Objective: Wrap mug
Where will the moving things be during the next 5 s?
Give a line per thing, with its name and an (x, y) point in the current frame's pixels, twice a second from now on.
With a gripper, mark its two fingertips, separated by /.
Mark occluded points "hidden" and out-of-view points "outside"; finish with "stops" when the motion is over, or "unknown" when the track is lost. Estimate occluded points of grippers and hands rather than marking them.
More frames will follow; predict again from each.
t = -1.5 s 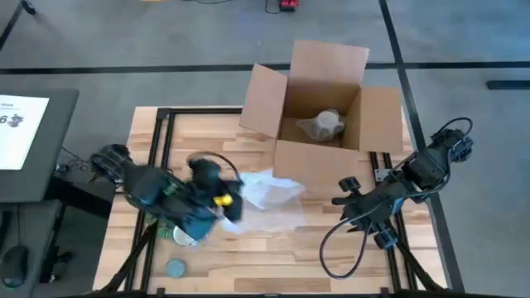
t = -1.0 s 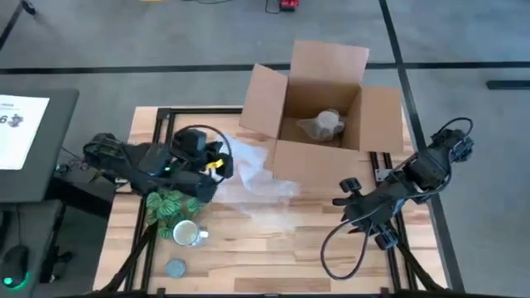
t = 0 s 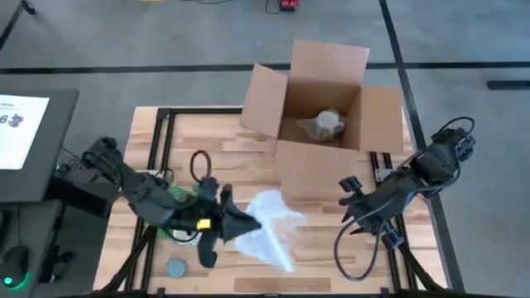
clear bubble wrap sheet: (272, 229) (259, 236) (245, 243) (240, 244) (240, 241) (238, 243) (245, 238) (269, 221) (270, 208) (266, 202) (262, 197)
left gripper: (261, 224)/(261, 227) (239, 236)/(239, 238) (217, 247)/(217, 250) (207, 250)/(207, 252) (205, 247)/(205, 249) (205, 247)/(205, 250) (206, 233)/(207, 235) (211, 195)/(213, 198) (205, 173)/(206, 175) (195, 182)/(204, 187) (186, 198)/(203, 206)
right gripper: (340, 221)/(349, 234) (309, 230)/(320, 246) (278, 238)/(291, 258) (266, 239)/(277, 259) (268, 234)/(272, 253) (257, 233)/(260, 249) (266, 238)/(267, 250) (304, 254)/(304, 259) (317, 262)/(317, 265) (308, 258)/(308, 261) (294, 251)/(294, 255)

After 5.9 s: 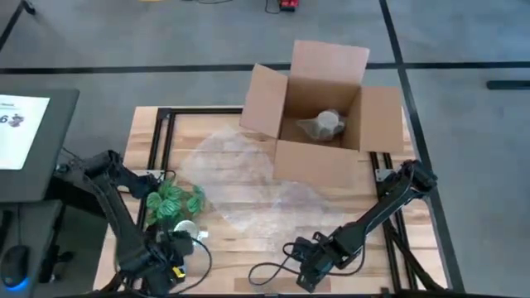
clear bubble wrap sheet: (261, 196) (261, 196) (261, 196) (260, 198) (259, 201) (258, 206) (259, 208) (260, 212) (257, 210) (250, 204) (242, 198)
white mug: (187, 233) (187, 233) (187, 233) (196, 243) (205, 241) (214, 231) (215, 229) (226, 224) (238, 220) hidden hidden
left gripper: (168, 229)/(189, 236) (177, 225)/(190, 232) (181, 227)/(187, 231) (188, 236)/(193, 239) (197, 235)/(200, 238) (205, 228)/(209, 231) (207, 226)/(210, 229) (217, 221)/(221, 224) (231, 213)/(234, 216) (232, 206)/(235, 209) (233, 198)/(236, 201)
right gripper: (295, 252)/(295, 256) (294, 253)/(294, 257) (291, 259)/(296, 268) (287, 238)/(289, 243) (286, 238)/(287, 242) (287, 252)/(288, 256) (272, 243)/(273, 248) (286, 251)/(287, 255) (311, 257)/(313, 263) (303, 251)/(305, 259) (295, 245)/(297, 254)

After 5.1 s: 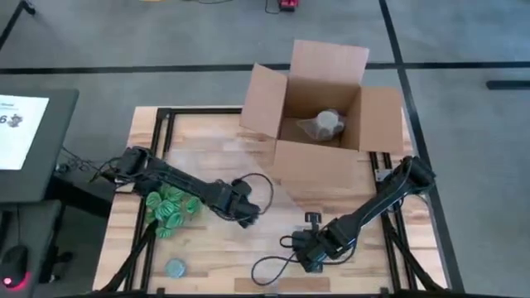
open cardboard box: (320, 117) (320, 117) (320, 117) (320, 117) (326, 114) (335, 109) (343, 105) (350, 109) (352, 117) stops
bubble-wrapped white cup: (323, 125) (323, 125) (323, 125) (323, 125) (326, 124) (331, 120) (336, 115) (342, 117) (344, 124) stops
left gripper: (233, 197)/(236, 199) (237, 196)/(240, 198) (242, 198)/(245, 201) (243, 199)/(246, 202) (243, 199)/(246, 202) (243, 199)/(246, 202) (243, 199)/(247, 202) (243, 199)/(246, 202) (243, 199)/(246, 202) stops
right gripper: (293, 243)/(296, 253) (297, 216)/(298, 237) (311, 176)/(312, 192) (321, 146)/(322, 155) (329, 138)/(330, 144) (338, 138)/(338, 141) (344, 137)/(344, 140) (349, 120)/(350, 135) (346, 118)/(349, 148) (334, 144)/(345, 169) (316, 168)/(331, 188)

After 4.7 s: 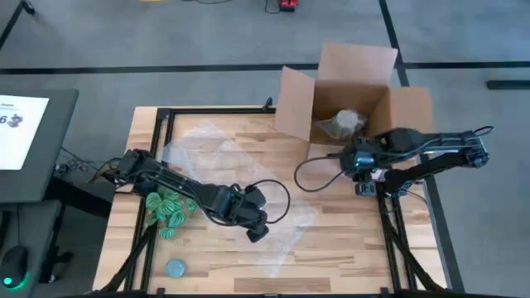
clear bubble wrap sheet: (240, 197) (240, 197) (240, 197) (243, 199) (254, 204) stops
left gripper: (242, 200)/(245, 203) (237, 202)/(240, 204) (232, 204)/(236, 206) (231, 203)/(234, 205) (241, 196)/(244, 198) (242, 194)/(247, 198) (239, 190)/(248, 196) (233, 171)/(238, 182) (218, 140)/(213, 154) (205, 133)/(200, 142) (203, 138)/(201, 140)
right gripper: (328, 155)/(344, 175) (308, 177)/(322, 196) (287, 199)/(301, 217) (286, 221)/(292, 233) (301, 238)/(302, 242) (302, 240)/(303, 244) (304, 239)/(305, 242) (304, 237)/(305, 240) stops

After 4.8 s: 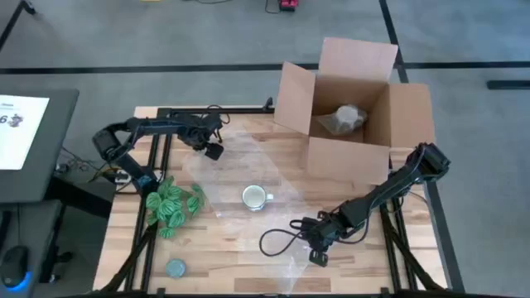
clear bubble wrap sheet: (256, 205) (256, 205) (259, 205) (266, 209) (272, 215) (272, 214) (272, 214) (272, 214) stops
white mug: (255, 198) (254, 197) (254, 197) (254, 197) (254, 197) (255, 197) (254, 197) (252, 198) (250, 199) (255, 210) (254, 206)
left gripper: (203, 137)/(201, 140) (202, 138)/(200, 141) (211, 137)/(210, 140) (231, 155)/(231, 158) (249, 175)/(250, 178) (247, 172)/(248, 175) (245, 173)/(246, 175) (243, 173)/(244, 176) (242, 174)/(243, 176) (242, 172)/(243, 175) (240, 169)/(240, 172)
right gripper: (303, 233)/(304, 237) (302, 233)/(303, 237) (301, 228)/(304, 237) (301, 227)/(305, 245) (296, 222)/(299, 244) (281, 203)/(283, 235) (277, 173)/(274, 207) (270, 171)/(268, 203) (262, 175)/(263, 205) (266, 206)/(266, 211) (264, 204)/(264, 209)

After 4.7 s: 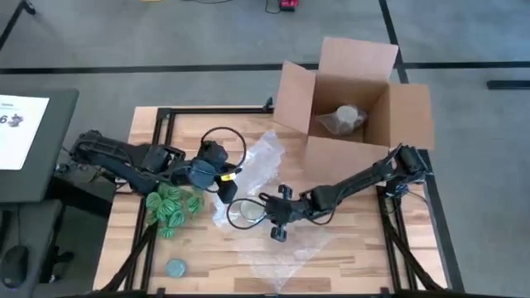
clear bubble wrap sheet: (268, 213) (268, 213) (268, 213) (268, 213) (272, 222) (276, 230) (276, 232) stops
left gripper: (241, 169)/(242, 171) (239, 169)/(239, 172) (237, 170)/(238, 173) (238, 172)/(239, 175) (251, 189)/(252, 192) (265, 215)/(266, 217) (265, 233)/(265, 236) (250, 241)/(250, 244) (240, 243)/(240, 246) (231, 245)/(231, 248) (221, 243)/(222, 250)
right gripper: (263, 208)/(263, 213) (265, 201)/(264, 206) (267, 202)/(266, 207) (269, 202)/(268, 212) (279, 208)/(280, 222) (290, 213)/(291, 228) (289, 205)/(291, 228) (278, 186)/(281, 223) (267, 181)/(272, 217) (257, 176)/(264, 211) (248, 177)/(256, 207)

